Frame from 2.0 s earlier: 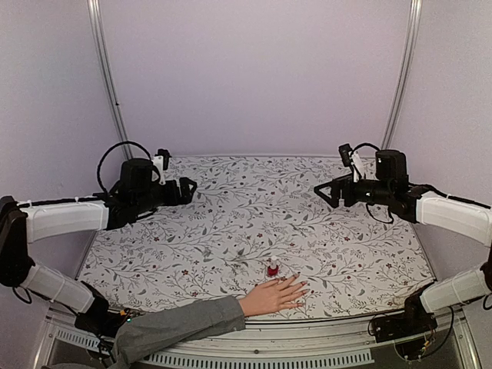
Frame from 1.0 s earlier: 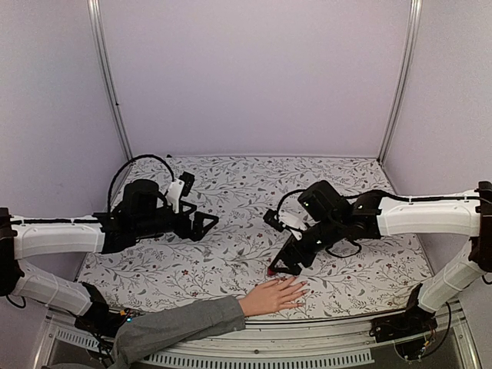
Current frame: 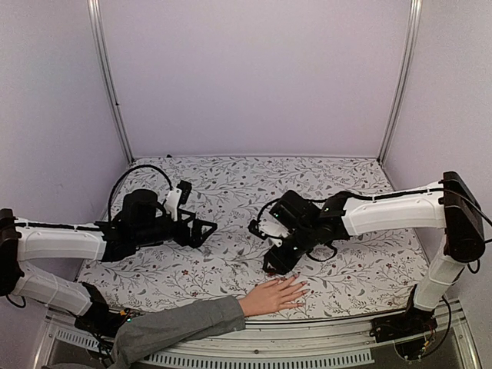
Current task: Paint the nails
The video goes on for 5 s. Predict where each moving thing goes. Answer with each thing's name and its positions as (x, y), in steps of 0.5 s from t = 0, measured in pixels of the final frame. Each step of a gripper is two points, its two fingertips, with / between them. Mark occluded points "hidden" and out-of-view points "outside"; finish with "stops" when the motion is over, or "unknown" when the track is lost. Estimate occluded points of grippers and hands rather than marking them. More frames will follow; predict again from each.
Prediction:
red nail polish bottle with white cap: (273, 267) (273, 267) (272, 266) (269, 250) (269, 229) (265, 231) (265, 231) (265, 231) (265, 231) (263, 228) (254, 212)
robot's left gripper: (196, 217)/(217, 227) (197, 218)/(218, 228) (191, 221)/(211, 232) (196, 218)/(215, 236) (224, 226)/(240, 251) (256, 228)/(266, 245) (267, 233)/(270, 238) (265, 234)/(270, 242) (265, 231)/(272, 241) (266, 232)/(270, 237) (258, 216)/(263, 220)
robot's right gripper: (265, 269)/(274, 259) (267, 265)/(273, 259) (269, 264)/(272, 261) (265, 243)/(268, 241) (267, 224)/(270, 222) (264, 226)/(267, 224) (265, 227)/(268, 225) (264, 225)/(267, 223) (264, 225)/(266, 223) (260, 225)/(265, 221) (257, 202)/(274, 192)

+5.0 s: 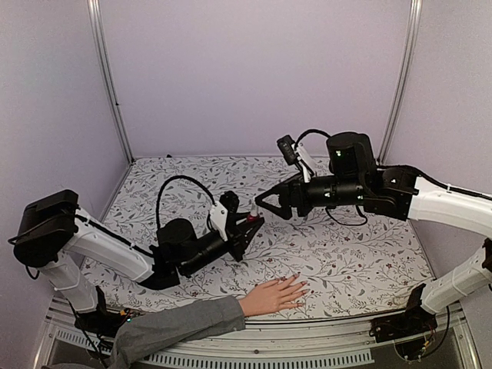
red nail polish bottle with white cap: (254, 211) (254, 201) (257, 197) (260, 201) (261, 201) (261, 204) (264, 214) (261, 211) (255, 198) (255, 191) (260, 190)
robot's left gripper: (257, 215)/(262, 220) (257, 204)/(263, 208) (261, 202)/(267, 206) (263, 203)/(269, 207) (264, 205)/(270, 208) (268, 212)/(272, 217) (275, 230)/(274, 237) (275, 227)/(275, 235) (256, 199)/(261, 205) (258, 193)/(265, 197) (263, 192)/(268, 197)
robot's right gripper: (257, 200)/(274, 190) (253, 197)/(264, 193) (254, 196)/(259, 194) (254, 195)/(260, 193) (256, 196)/(259, 194) (253, 204)/(256, 201) (256, 222)/(255, 217) (252, 224)/(249, 207) (249, 191)/(257, 181) (250, 183)/(256, 180) (253, 184)/(256, 181)

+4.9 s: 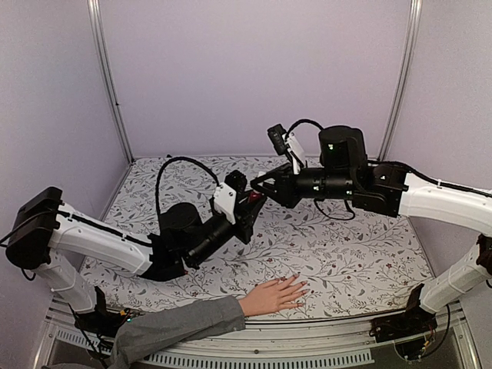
red nail polish bottle with white cap: (257, 190) (268, 190) (275, 199) (274, 195) (262, 184) (255, 179) (254, 178) (257, 185) (259, 186) (261, 197) (260, 200)
robot's left gripper: (260, 193)/(266, 197) (274, 195)/(278, 202) (285, 211)/(285, 219) (279, 200)/(282, 207) (266, 190)/(271, 195) (259, 185)/(265, 189) (258, 185)/(264, 190) (262, 190)/(267, 196) (264, 192)/(268, 198) (273, 210)/(273, 217) (269, 213)/(269, 222)
robot's right gripper: (252, 184)/(255, 182) (260, 186)/(262, 182) (267, 201)/(266, 196) (253, 184)/(260, 169) (256, 176)/(268, 168) (255, 178)/(260, 176) (256, 180)/(257, 178) (253, 183)/(258, 179) (254, 185)/(257, 182) (258, 202)/(257, 196) (251, 210)/(249, 189)

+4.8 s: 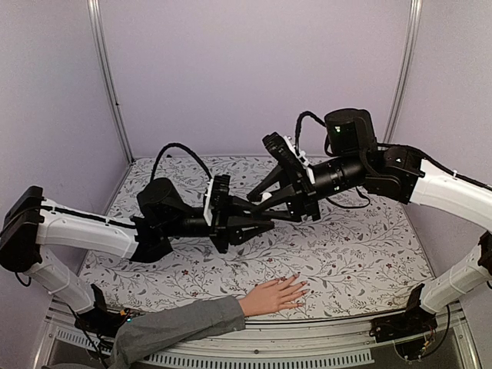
red nail polish bottle with white cap: (264, 208) (250, 184) (252, 179) (254, 178) (258, 187) (261, 202) (256, 198) (251, 186) (255, 179) stops
robot's left gripper: (274, 216)/(273, 224) (258, 190)/(262, 196) (257, 184)/(262, 189) (258, 183)/(263, 188) (265, 195)/(268, 201) (273, 217)/(272, 225) (267, 211)/(269, 218) (251, 185)/(256, 190) (258, 183)/(264, 187) stops
robot's right gripper: (253, 212)/(250, 198) (248, 183)/(254, 167) (251, 170)/(258, 163) (249, 175)/(252, 172) (252, 188)/(253, 184) (257, 208)/(255, 203) (250, 205)/(250, 187) (252, 180)/(263, 166) (251, 169)/(263, 162) (251, 170)/(254, 168) (249, 172)/(251, 170)

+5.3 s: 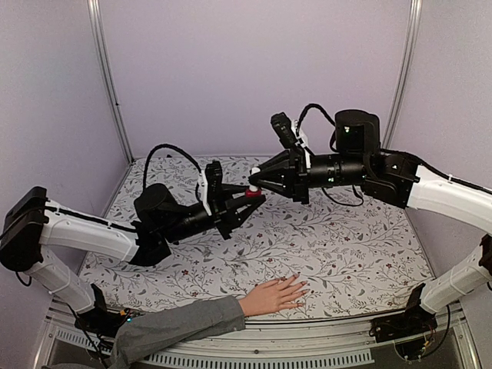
red nail polish bottle with white cap: (254, 184) (257, 198) (258, 181) (258, 179) (255, 178) (256, 179) (257, 179) (257, 180) (258, 180) (256, 181) (255, 186)
robot's left gripper: (262, 192)/(265, 199) (269, 209)/(268, 217) (265, 187)/(268, 194) (261, 184)/(267, 189) (258, 182)/(264, 187) (258, 183)/(264, 188) (259, 184)/(264, 189) (261, 185)/(266, 189) (261, 186)/(266, 190) (261, 186)/(266, 190) (265, 202)/(267, 209)
robot's right gripper: (250, 180)/(250, 176) (253, 196)/(251, 191) (246, 193)/(250, 178) (255, 169)/(265, 161) (255, 171)/(259, 168) (252, 174)/(257, 171) (254, 174)/(257, 173) (254, 176)/(256, 173) (254, 176)/(257, 174) (253, 176)/(255, 174) (252, 193)/(251, 188)

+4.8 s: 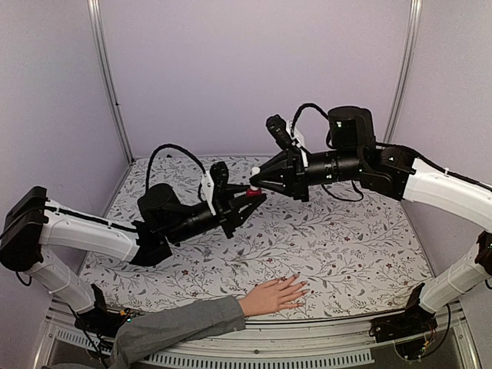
red nail polish bottle with white cap: (254, 183) (255, 189) (254, 189) (250, 182) (249, 180) (249, 178) (254, 183) (258, 195) (258, 191) (251, 178) (250, 170)
robot's left gripper: (262, 191)/(266, 197) (268, 207)/(269, 215) (258, 190)/(262, 197) (255, 187)/(260, 191) (253, 183)/(258, 188) (253, 184)/(259, 188) (263, 191)/(265, 197) (270, 209)/(269, 218) (269, 202)/(270, 209) (255, 181)/(259, 186) (255, 177)/(260, 182)
robot's right gripper: (250, 182)/(251, 178) (247, 207)/(244, 194) (242, 195)/(249, 177) (245, 177)/(256, 169) (247, 174)/(254, 170) (248, 174)/(251, 172) (251, 182)/(252, 178) (255, 200)/(254, 195) (250, 198)/(251, 178) (251, 173)/(262, 160) (249, 172)/(259, 167)

